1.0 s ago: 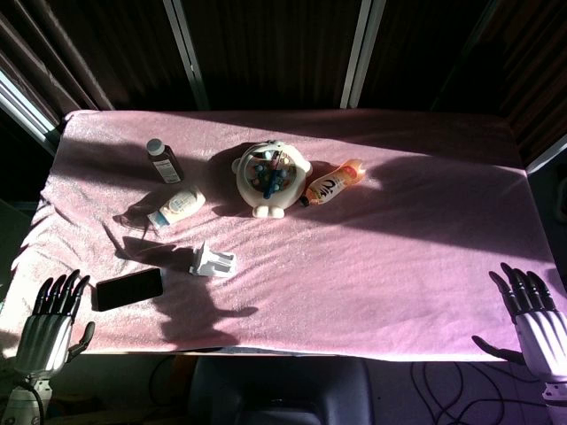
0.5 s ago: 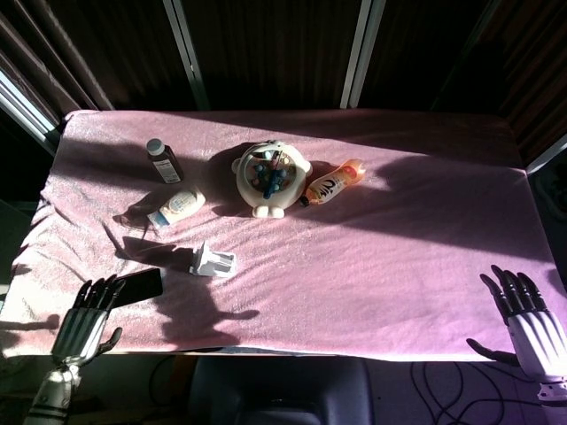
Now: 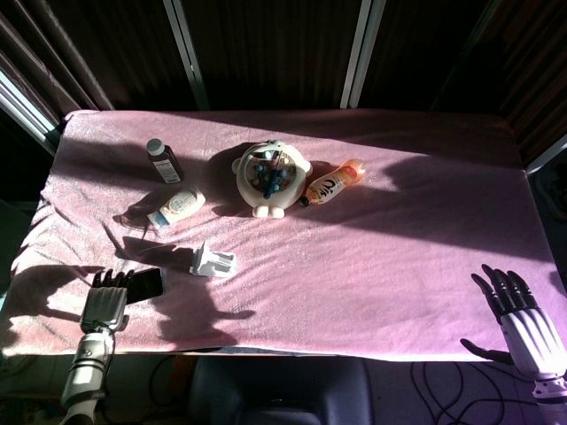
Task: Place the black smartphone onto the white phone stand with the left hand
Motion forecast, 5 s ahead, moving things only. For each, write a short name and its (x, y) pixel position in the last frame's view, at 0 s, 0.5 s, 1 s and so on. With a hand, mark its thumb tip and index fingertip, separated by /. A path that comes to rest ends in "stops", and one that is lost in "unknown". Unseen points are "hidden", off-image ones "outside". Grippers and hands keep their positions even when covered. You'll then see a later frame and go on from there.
black smartphone: (129, 290) (129, 290) (129, 291) (128, 292) (126, 291) (126, 290) (129, 288) (132, 276) (144, 259) (181, 250) (187, 243)
left robot hand: (127, 316)/(133, 270) (136, 309)/(140, 266) (139, 307)/(144, 266) (138, 308)/(143, 268) (137, 307)/(141, 267) (136, 305)/(140, 267) (140, 303)/(142, 265) (141, 291)/(142, 255) (147, 278)/(140, 241) (178, 267)/(178, 228) (183, 260)/(188, 223)

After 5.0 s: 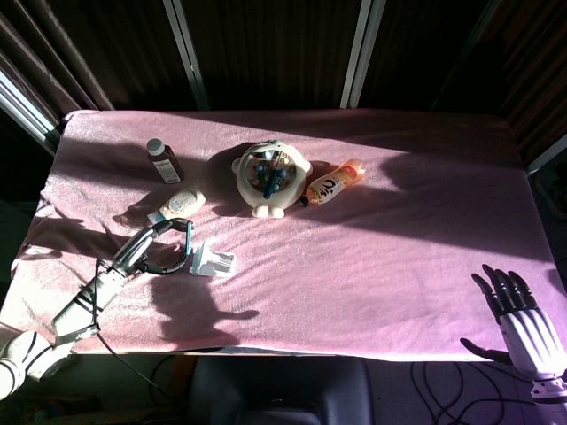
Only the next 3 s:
black smartphone: (187, 243) (200, 246) (206, 249) stops
left robot hand: (183, 260)/(188, 223) (197, 262)/(203, 225) (202, 264)/(208, 229) (204, 265)/(211, 232) (204, 268)/(211, 232) (195, 275)/(204, 228) (153, 288)/(158, 242)

